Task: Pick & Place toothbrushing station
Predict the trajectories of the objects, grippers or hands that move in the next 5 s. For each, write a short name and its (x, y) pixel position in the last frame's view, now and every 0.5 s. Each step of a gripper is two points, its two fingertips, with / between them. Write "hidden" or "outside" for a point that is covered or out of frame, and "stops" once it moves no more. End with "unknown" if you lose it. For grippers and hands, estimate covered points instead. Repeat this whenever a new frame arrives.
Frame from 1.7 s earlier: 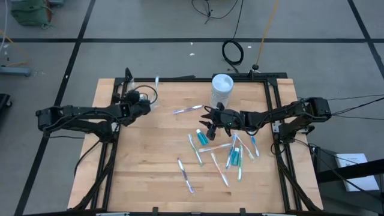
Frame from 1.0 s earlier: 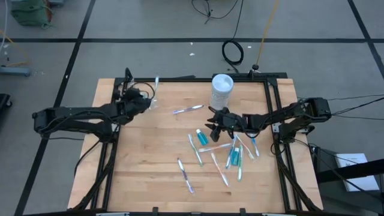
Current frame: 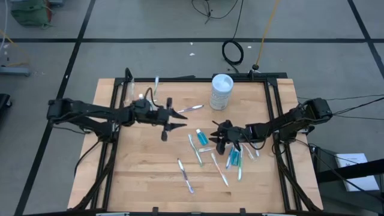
teal mouthwash bottle: (202, 137) (202, 137) (202, 137) (202, 137) (202, 136) (199, 136) (196, 137) (194, 139) (192, 140) stops
robot's left gripper: (188, 119)/(187, 125) (204, 128)/(202, 136) (203, 131)/(200, 139) (200, 127)/(198, 134) (199, 129)/(197, 136) (197, 124)/(195, 131) (193, 130)/(190, 137) (192, 137)/(188, 144) (192, 140)/(188, 147) (191, 130)/(188, 137) (188, 135)/(185, 141)
robot's right gripper: (208, 139)/(210, 135) (209, 140)/(210, 136) (210, 140)/(211, 136) (211, 138)/(212, 134) (210, 134)/(211, 130) (201, 137)/(203, 133) (198, 140)/(200, 136) (198, 134)/(200, 131) (198, 132)/(199, 129) (191, 136)/(192, 132) (192, 138)/(193, 133)

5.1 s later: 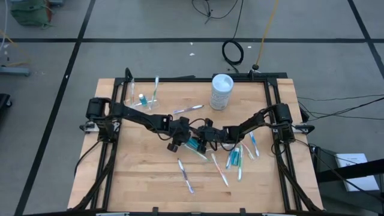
teal mouthwash bottle: (191, 142) (191, 141) (173, 125) (150, 107) (143, 101) hidden hidden hidden hidden hidden hidden
robot's left gripper: (187, 134)/(185, 141) (187, 136)/(186, 139) (168, 119)/(166, 122) (140, 103)/(138, 105) (131, 94)/(129, 97) (132, 92)/(129, 94) (136, 96)/(133, 97) (140, 96)/(134, 99) (150, 94)/(145, 99) (159, 98)/(161, 107) (155, 114)/(158, 122)

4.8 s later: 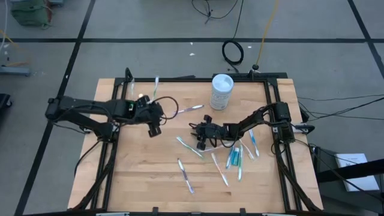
purple and white toothbrush: (188, 109) (188, 109) (188, 109) (188, 109) (188, 109) (187, 110) (187, 107) (181, 101) (160, 93) hidden hidden
robot's left gripper: (158, 111)/(161, 119) (150, 113)/(154, 120) (160, 126)/(164, 133) (168, 126)/(172, 133) (174, 109)/(178, 115) (172, 109)/(176, 114) (175, 114)/(176, 115) (168, 108)/(168, 108) (143, 92)/(143, 93) (134, 87)/(134, 87) (142, 89)/(141, 90)
robot's right gripper: (190, 133)/(192, 129) (186, 135)/(186, 130) (179, 125)/(180, 120) (180, 111)/(181, 106) (180, 109)/(181, 104) (183, 113)/(183, 108) (182, 117)/(182, 112) (180, 129)/(179, 125) (182, 132)/(181, 128) (186, 134)/(185, 130) (189, 135)/(189, 131)

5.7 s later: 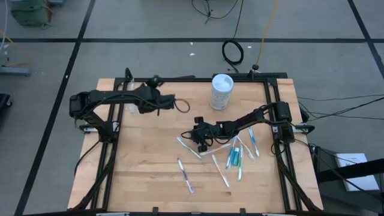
dark blue and white toothbrush: (185, 176) (185, 176) (185, 176) (185, 176) (185, 176) (185, 176) (184, 176) (182, 175) hidden (123, 98) (122, 91)
robot's left gripper: (147, 80)/(143, 83) (133, 71)/(131, 76) (149, 106)/(149, 112) (167, 132)/(165, 138) (184, 164)/(180, 169) (193, 182)/(189, 187) (188, 180)/(185, 184) (187, 179)/(186, 180) (164, 121)/(164, 121) (137, 96)/(137, 96) (123, 85)/(123, 85)
robot's right gripper: (190, 139)/(189, 134) (189, 139)/(189, 135) (195, 134)/(194, 129) (199, 131)/(198, 126) (215, 133)/(215, 129) (213, 137)/(214, 132) (215, 144)/(215, 139) (215, 143)/(215, 139) (214, 143)/(214, 139) (211, 143)/(211, 138) (210, 143)/(210, 138)

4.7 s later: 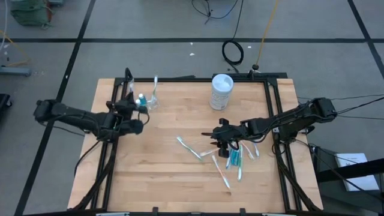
teal mouthwash bottle: (139, 106) (139, 106) hidden hidden hidden hidden (149, 109) stops
purple and white toothbrush: (155, 93) (155, 93) (155, 93) (155, 93) (158, 93) (164, 95) stops
dark blue and white toothbrush: (123, 98) (121, 86) (126, 89) (132, 93) (134, 94) hidden hidden hidden (144, 97) hidden hidden
clear plastic toothbrush holder: (142, 105) (142, 105) (142, 105) (142, 105) (144, 105) (149, 107) stops
teal mouthwash bottle: (143, 100) (143, 100) (143, 100) (143, 100) (143, 100) hidden (153, 104) hidden (153, 104) stops
green and white toothbrush: (154, 92) (154, 92) (154, 92) (154, 92) (157, 93) (163, 94) stops
robot's left gripper: (132, 92)/(133, 92) (120, 83)/(121, 83) (124, 85)/(125, 85) (132, 92)/(133, 92) (130, 93)/(133, 93) (135, 94)/(140, 95) (140, 90)/(145, 92) (166, 92)/(168, 96) (167, 98)/(169, 102) (165, 95)/(167, 100) (165, 95)/(167, 100)
robot's right gripper: (210, 143)/(210, 138) (210, 143)/(210, 138) (208, 143)/(208, 138) (209, 143)/(208, 138) (208, 138)/(207, 133) (202, 135)/(202, 130) (201, 136)/(201, 131) (195, 133)/(196, 128) (186, 141)/(186, 134) (183, 144)/(184, 138) (179, 144)/(180, 139)

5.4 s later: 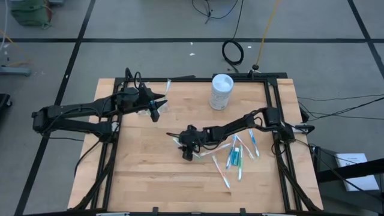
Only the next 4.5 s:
green and white toothbrush: (187, 149) (191, 137) (195, 126) (198, 121) (197, 120) (196, 119) (193, 117) (184, 111) hidden hidden
pink and white toothbrush: (215, 149) (216, 146) (217, 142) stops
robot's left gripper: (165, 95)/(167, 100) (165, 96)/(167, 100) (168, 110)/(169, 116) (182, 114)/(184, 118) (186, 114)/(187, 118) (187, 116)/(187, 117) (187, 116)/(187, 116) (170, 107)/(170, 108) (145, 88)/(145, 89) (147, 95)/(148, 96)
robot's right gripper: (180, 148)/(181, 143) (181, 143)/(181, 142) (185, 126)/(185, 125) (191, 120)/(191, 119) (191, 119)/(191, 118) (191, 119)/(191, 118) (190, 125)/(191, 121) (201, 121)/(203, 117) stops

